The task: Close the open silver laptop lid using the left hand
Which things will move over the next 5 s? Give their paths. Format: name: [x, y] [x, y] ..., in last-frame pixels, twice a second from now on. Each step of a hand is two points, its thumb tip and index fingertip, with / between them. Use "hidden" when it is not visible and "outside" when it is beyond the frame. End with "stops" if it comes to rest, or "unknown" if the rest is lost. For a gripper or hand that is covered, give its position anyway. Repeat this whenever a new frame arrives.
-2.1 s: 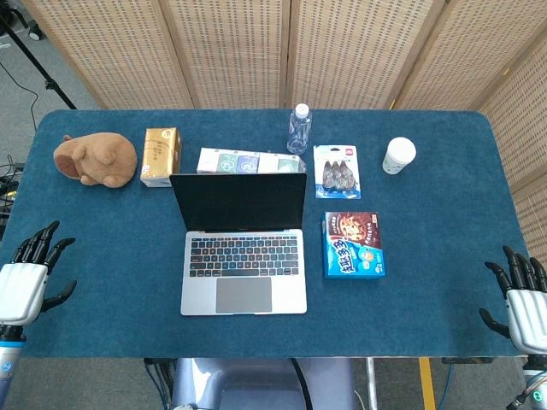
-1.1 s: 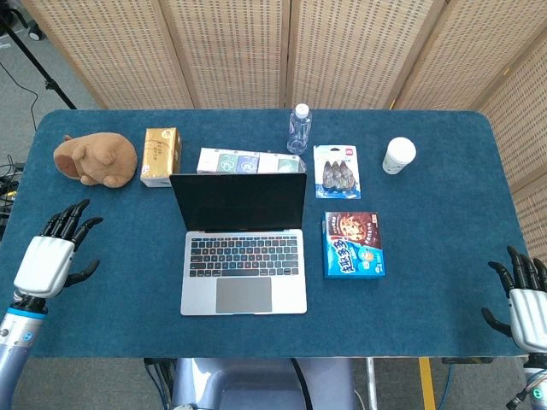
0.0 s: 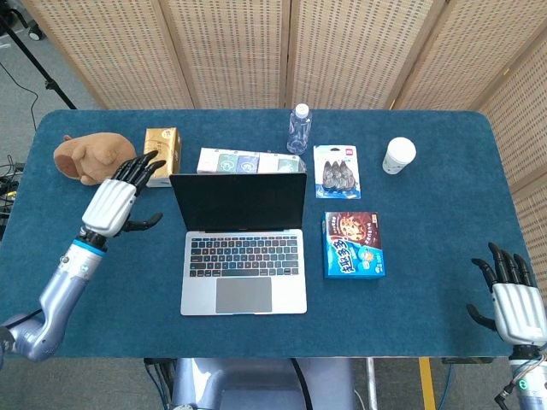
silver laptop: [242, 243] [242, 243] [242, 243] [242, 243] [242, 243] [242, 243] [242, 244] [242, 246] [243, 248] [245, 253] [244, 259]
left robot hand: [162, 214]/[165, 161] [179, 199]/[187, 150] [202, 204]/[213, 154] [223, 212]/[236, 163] [230, 215]/[243, 168] [231, 218]/[243, 175] [233, 220]/[244, 178] [235, 224]/[246, 182] [238, 229]/[249, 187] [241, 240]/[254, 197] [241, 251]/[255, 208]
right robot hand: [468, 305]/[472, 260] [465, 306]/[468, 261] [465, 307]/[469, 262] [468, 309]/[472, 263] [470, 310]/[475, 264] [472, 311]/[477, 265] [474, 311]/[479, 267] [475, 313]/[480, 268] stops

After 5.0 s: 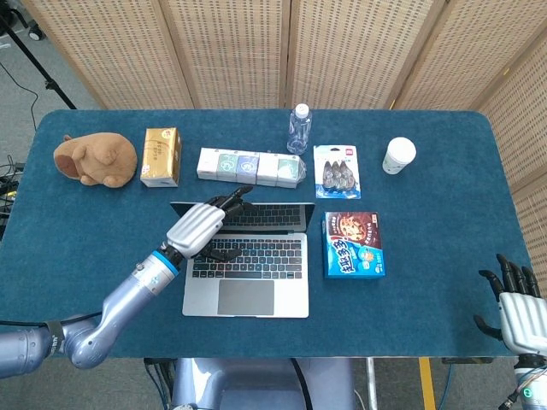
silver laptop: [244, 259] [245, 266] [245, 270] [245, 274] stops
left robot hand: [241, 251]/[255, 208] [243, 261]/[261, 220] [246, 270]/[264, 229] [246, 282]/[266, 241] [248, 302]/[269, 259] [244, 313]/[267, 273] [240, 326]/[262, 286] [234, 338]/[257, 300] [229, 349]/[251, 311] [225, 352]/[246, 314] [216, 338]/[235, 300]
right robot hand: [474, 316]/[479, 272] [475, 317]/[480, 274] [475, 319]/[480, 275] [476, 320]/[481, 276] [478, 323]/[483, 278] [478, 324]/[484, 280] [481, 327]/[487, 283] [485, 330]/[491, 287] [487, 334]/[493, 290] [488, 336]/[496, 293] [489, 337]/[497, 294]

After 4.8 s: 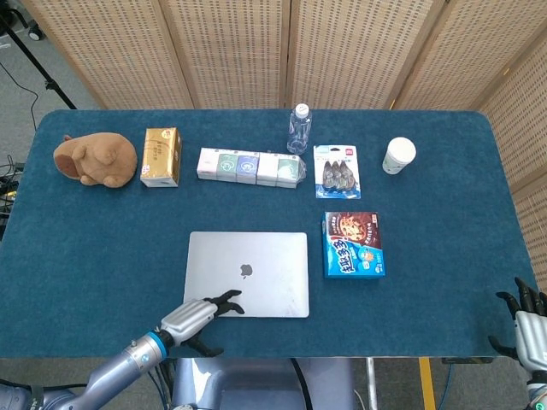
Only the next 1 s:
left robot hand: [223, 350]/[244, 313] [201, 314]/[219, 275] [149, 289]/[160, 246]

